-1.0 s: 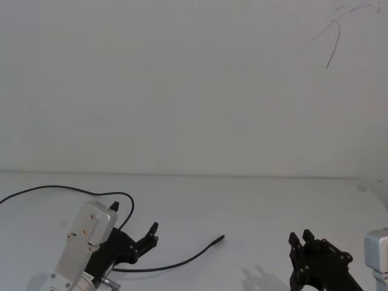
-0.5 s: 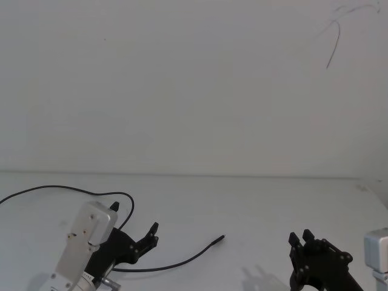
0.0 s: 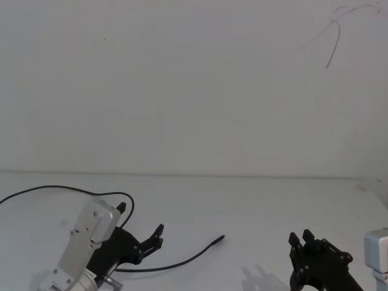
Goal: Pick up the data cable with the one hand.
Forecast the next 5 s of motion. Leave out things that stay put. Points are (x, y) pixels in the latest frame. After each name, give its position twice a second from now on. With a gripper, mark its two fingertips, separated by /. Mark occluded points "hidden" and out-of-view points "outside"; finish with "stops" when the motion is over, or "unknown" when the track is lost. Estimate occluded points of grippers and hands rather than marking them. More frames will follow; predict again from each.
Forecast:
left gripper: (124, 203)/(162, 225) (145, 207)/(178, 232) (161, 224)/(189, 248) (173, 236)/(198, 259) (180, 234)/(204, 257) (187, 233)/(211, 259) (191, 236)/(214, 266) (189, 240)/(214, 269) (183, 241)/(210, 267) (177, 242)/(203, 265) (179, 245)/(199, 260)

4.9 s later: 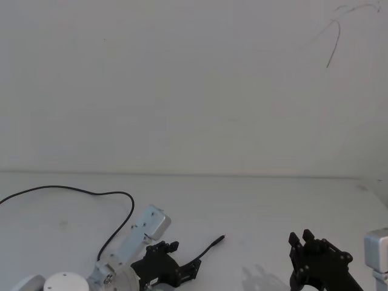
black data cable: (116, 228) (115, 228) (113, 228) (116, 227) (117, 228) (114, 235) (116, 241) (117, 242) stops
black probe tool: (298, 276) (298, 276) (298, 276) (298, 276) (298, 276) (298, 276) (296, 271) (289, 253) (283, 235) (276, 220) (269, 217)
left gripper: (178, 244)/(200, 261) (184, 249)/(193, 256) (185, 252)/(188, 254) (189, 247)/(192, 251) (188, 245)/(191, 250) (173, 253)/(175, 259) (172, 261)/(174, 268) (173, 263)/(175, 271) (174, 266)/(176, 273) stops
right gripper: (292, 233)/(306, 230) (292, 233)/(306, 230) (292, 233)/(306, 230) (292, 233)/(306, 230) (292, 233)/(306, 230) (292, 233)/(306, 230) (291, 229)/(305, 226) (287, 211)/(301, 208) (282, 193)/(296, 190) (278, 178)/(292, 176) (271, 176)/(285, 174)

